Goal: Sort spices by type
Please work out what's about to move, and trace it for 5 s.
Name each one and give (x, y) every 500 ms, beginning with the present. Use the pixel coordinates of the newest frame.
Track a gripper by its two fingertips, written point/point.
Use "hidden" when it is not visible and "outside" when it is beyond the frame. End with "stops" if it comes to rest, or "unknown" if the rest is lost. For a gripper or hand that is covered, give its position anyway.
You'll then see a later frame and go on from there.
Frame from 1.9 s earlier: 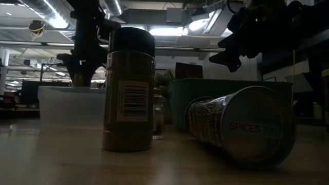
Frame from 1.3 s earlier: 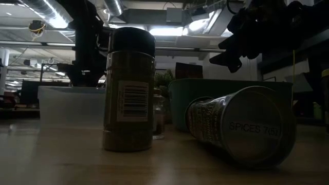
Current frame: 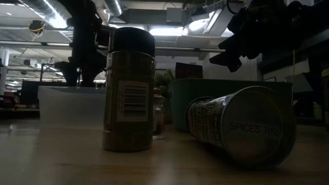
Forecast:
green spice bottle with black cap: (130, 89) (130, 89) (130, 89) (130, 89) (130, 89) (130, 89) (130, 89) (130, 89) (131, 89) (133, 60) (104, 17)
robot's left gripper: (73, 93)/(85, 93) (70, 76)/(82, 76) (75, 60)/(88, 55) (97, 22)/outside outside (149, 26)/outside (144, 35)/(134, 6) (142, 62)/(132, 44) (149, 79)/(145, 66) (149, 58)/(148, 42) (112, 19)/(114, 9)
robot's right gripper: (217, 48)/(209, 62) (217, 49)/(210, 63) (220, 54)/(212, 68) stops

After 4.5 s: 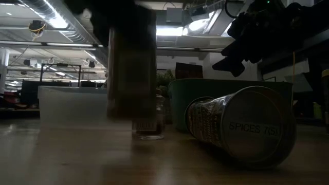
green spice bottle with black cap: (133, 60) (104, 17) (80, 43) (82, 62) (84, 81) (86, 100) (85, 101) stops
robot's left gripper: (149, 58)/(148, 42) (112, 19)/(114, 9) (86, 43)/(92, 43) (87, 65)/(93, 68) (90, 82)/(97, 84) (86, 85)/(99, 88) (94, 78)/(105, 80) (92, 60)/(102, 58) (20, 32)/(33, 12) outside outside

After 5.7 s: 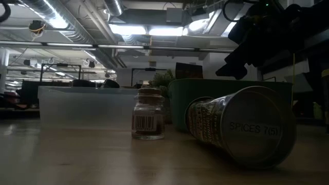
small glass jar of orange spice: hidden hidden hidden (9, 54) (44, 69) (79, 83) (90, 102) (95, 111) stops
robot's left gripper: outside outside outside (5, 64)/(16, 56) (86, 74)/(96, 70) (86, 90)/(96, 88) (85, 107)/(95, 107) (95, 106)/(104, 106) (95, 107)/(103, 107) (94, 104)/(104, 104) (107, 84)/(119, 76)

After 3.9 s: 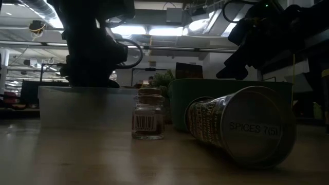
small corked glass jar with barcode: (149, 114) (149, 114) (149, 114) (149, 114) (149, 114) (149, 114) (149, 114) (149, 114) (151, 102) (151, 87) (136, 91)
robot's left gripper: (95, 107)/(103, 107) (94, 106)/(104, 106) (102, 90)/(114, 84) (161, 38)/(167, 16) (160, 64)/(159, 45) (155, 79)/(151, 69) (154, 101)/(149, 97) (155, 111)/(152, 110) (160, 112)/(159, 111) (165, 76)/(169, 66) (142, 51)/(145, 43)

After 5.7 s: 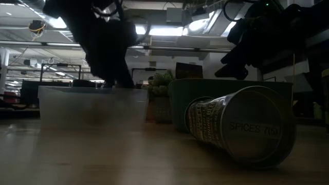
small corked glass jar with barcode: (114, 96) (116, 101) (117, 105) (119, 109) stops
robot's left gripper: (128, 92)/(132, 89) (126, 106)/(130, 105) (125, 107)/(131, 104) (128, 94)/(134, 89) (131, 78)/(136, 69) stops
robot's right gripper: (220, 63)/(215, 76) (220, 63)/(215, 76) (220, 63)/(215, 76) (228, 39)/(218, 56) outside/(238, 15) outside outside outside outside outside outside

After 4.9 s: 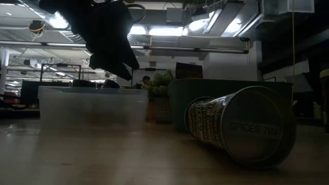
brown spice bottle with purple label: hidden hidden hidden hidden hidden hidden (192, 32) (192, 32) (192, 39) (193, 40) (190, 38)
robot's left gripper: (131, 78)/(137, 68) (131, 78)/(137, 68) (131, 78)/(137, 68) (131, 78)/(137, 68) (153, 53)/(158, 38) (160, 24)/(161, 3) (173, 14)/outside (187, 19)/(192, 0) (201, 24)/(209, 6) (201, 22)/(208, 9) (191, 18)/(198, 5)
robot's right gripper: outside outside outside outside (312, 21)/(275, 40) (206, 12)/(200, 25) (187, 21)/(186, 34) (188, 22)/(187, 35) (189, 26)/(188, 39) (189, 24)/(188, 41) (196, 21)/(193, 42)

